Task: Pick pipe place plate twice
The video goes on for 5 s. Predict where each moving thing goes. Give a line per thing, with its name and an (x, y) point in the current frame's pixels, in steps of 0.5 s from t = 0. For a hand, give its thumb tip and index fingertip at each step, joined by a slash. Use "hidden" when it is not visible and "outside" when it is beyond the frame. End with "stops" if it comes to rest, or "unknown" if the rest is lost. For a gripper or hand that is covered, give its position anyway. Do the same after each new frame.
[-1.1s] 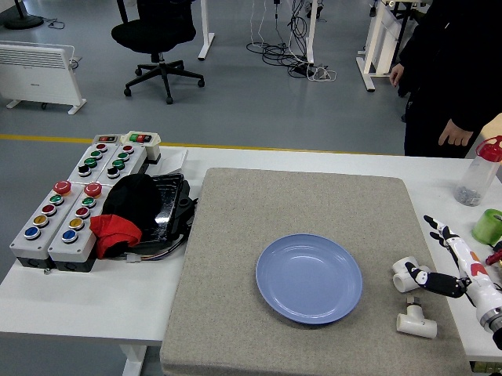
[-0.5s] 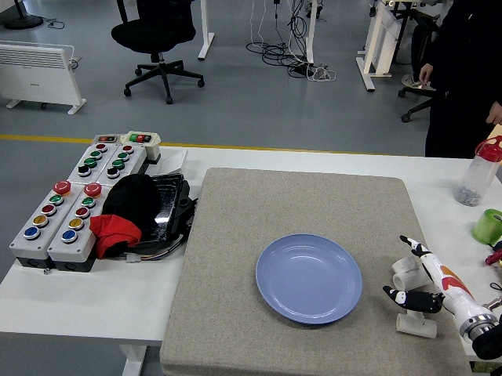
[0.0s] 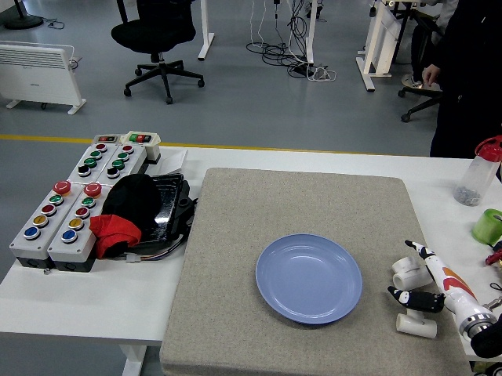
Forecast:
white plastic pipe tee: (411, 274) (411, 274) (414, 268) (394, 241) (313, 255) (289, 266) (282, 274) stops
five-fingered robot hand: (389, 288)/(406, 242) (392, 285)/(403, 250) (398, 275)/(404, 248) (376, 250)/(384, 221) (300, 269)/(299, 237) (279, 280)/(273, 248) (278, 274)/(282, 226) (330, 278)/(328, 227) (384, 311)/(374, 256) (410, 335)/(396, 281) (415, 336)/(400, 286)
human hand on the left: (431, 84)/(427, 85) (434, 90)/(436, 93) (486, 20)/(482, 30) outside outside outside outside outside outside outside (499, 4)/(500, 11)

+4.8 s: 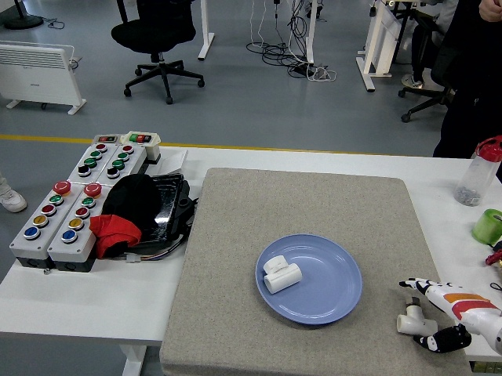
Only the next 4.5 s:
white pipe tee with metal end: (416, 320) (416, 317) (406, 304) (361, 286) (323, 291) (315, 300) stops
five-fingered robot hand: (414, 338)/(400, 284) (416, 335)/(401, 290) (408, 321)/(393, 279) (365, 303)/(347, 261) (329, 301)/(308, 255) (325, 287)/(309, 234) (380, 201)/(398, 148) outside outside outside
human hand on the left: (499, 4)/(500, 11) (499, 4)/(500, 10) (490, 15)/(492, 20) (477, 35)/(477, 42) (451, 74)/(448, 79) (440, 91)/(435, 91) (416, 90)/(411, 90) (415, 107)/(409, 107) (396, 129)/(390, 129) (318, 112)/(313, 114)
human hand on the right: outside outside (488, 23)/(484, 29) (480, 39)/(476, 44) outside outside outside outside outside outside

